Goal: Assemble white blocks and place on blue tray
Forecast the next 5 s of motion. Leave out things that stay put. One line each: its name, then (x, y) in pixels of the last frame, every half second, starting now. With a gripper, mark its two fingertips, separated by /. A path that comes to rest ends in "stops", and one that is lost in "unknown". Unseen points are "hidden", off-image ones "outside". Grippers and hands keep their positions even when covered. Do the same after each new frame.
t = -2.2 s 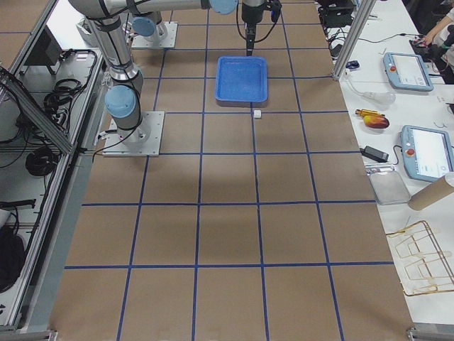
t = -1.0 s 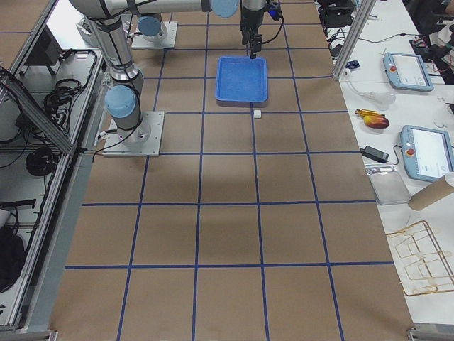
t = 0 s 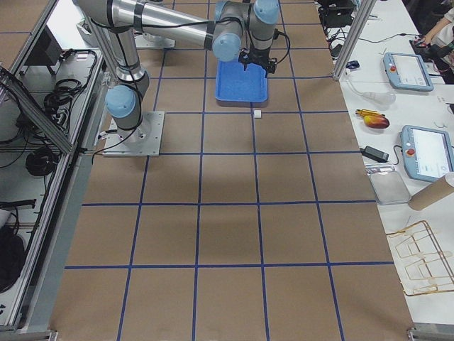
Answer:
small white block: hidden hidden (249, 27) (249, 27) (249, 27) (250, 24) (250, 34) (249, 44) (248, 54) hidden hidden
robot's left gripper: (247, 11)/(243, 18) (249, 18)/(245, 25) (249, 22)/(246, 28) (250, 24)/(248, 29) (249, 26)/(248, 29) (251, 22)/(251, 25) (255, 22)/(255, 25) (256, 33)/(256, 37) (249, 48)/(249, 52) (242, 61)/(241, 65) (239, 72)/(238, 76)
robot's right gripper: (246, 70)/(265, 76) (251, 92)/(271, 95) (254, 103)/(272, 105) (249, 108)/(267, 110) (248, 111)/(265, 113) (252, 112)/(263, 113) (256, 112)/(262, 112) (256, 104)/(263, 104) (252, 92)/(259, 93) stops

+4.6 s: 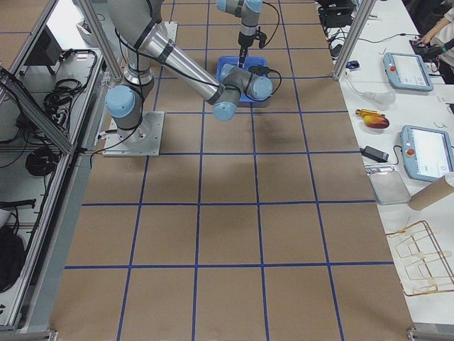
robot's left gripper: (241, 63)/(241, 67) (239, 73)/(238, 77) (238, 77)/(237, 81) (238, 77)/(237, 82) (239, 72)/(238, 81) (245, 58)/(244, 68) (251, 37)/(251, 47) (251, 17)/(251, 27) outside/(247, 9) outside outside
robot's right gripper: (250, 90)/(257, 91) (250, 90)/(257, 91) (246, 88)/(253, 88) (240, 88)/(247, 88) (234, 87)/(241, 88) (232, 84)/(238, 84) stops

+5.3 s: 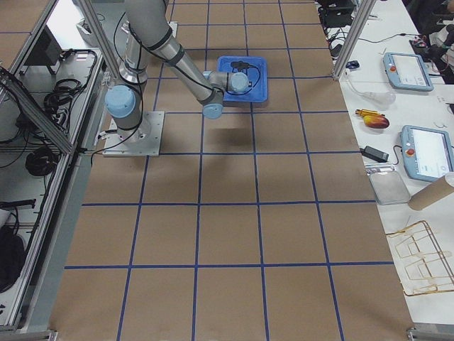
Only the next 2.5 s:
robot's right gripper: (235, 83)/(241, 83) (232, 82)/(243, 84) (237, 77)/(253, 81) (249, 62)/(266, 68) (242, 54)/(257, 64) (237, 48)/(245, 62)

